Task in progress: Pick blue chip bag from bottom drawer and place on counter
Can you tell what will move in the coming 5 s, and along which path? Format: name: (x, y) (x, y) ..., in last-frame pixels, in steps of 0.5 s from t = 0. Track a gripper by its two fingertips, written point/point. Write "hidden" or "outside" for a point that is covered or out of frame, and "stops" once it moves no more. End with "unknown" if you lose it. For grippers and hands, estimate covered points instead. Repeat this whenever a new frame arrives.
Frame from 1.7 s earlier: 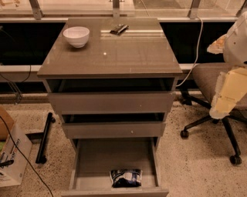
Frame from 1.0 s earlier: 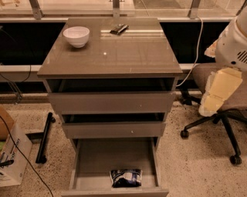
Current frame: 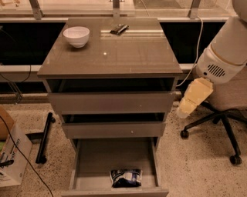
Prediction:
robot gripper with yellow fingers: (181, 115)/(200, 62) (162, 123)/(191, 77) (144, 134)/(176, 98) (133, 147)/(163, 119) (126, 151)/(156, 130) (121, 152)/(151, 135) (117, 153)/(146, 140) (116, 156)/(146, 146) (115, 158)/(146, 150) (114, 160)/(145, 156) (113, 163)/(144, 165)

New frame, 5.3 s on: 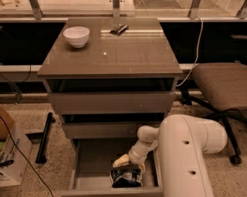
blue chip bag: (126, 178) (126, 178) (126, 179) (125, 177) (124, 176) (127, 171) (130, 165) (139, 156) (148, 141) (151, 116) (151, 102)
robot gripper with yellow fingers: (114, 166)/(143, 171) (115, 170)/(144, 179) (117, 174)/(144, 183) (122, 178)/(139, 183) (128, 181)/(133, 182) (133, 176)/(135, 177) (139, 170)/(141, 170) (149, 160)/(151, 158) (160, 144)/(161, 141) (162, 120)/(163, 116) (162, 103)/(164, 99)

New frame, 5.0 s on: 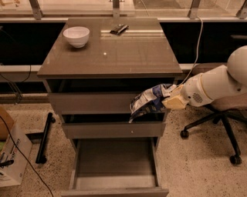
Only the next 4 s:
blue chip bag: (151, 102) (154, 103) (150, 95) (143, 83) (135, 67) (126, 46) (120, 35) (122, 38) (123, 37)
robot gripper with yellow fingers: (162, 103)/(164, 99) (163, 98)/(165, 94) (160, 85)/(161, 80) (152, 68)/(154, 63) (143, 47)/(145, 40) (132, 28)/(134, 22) (127, 19)/(129, 15) stops

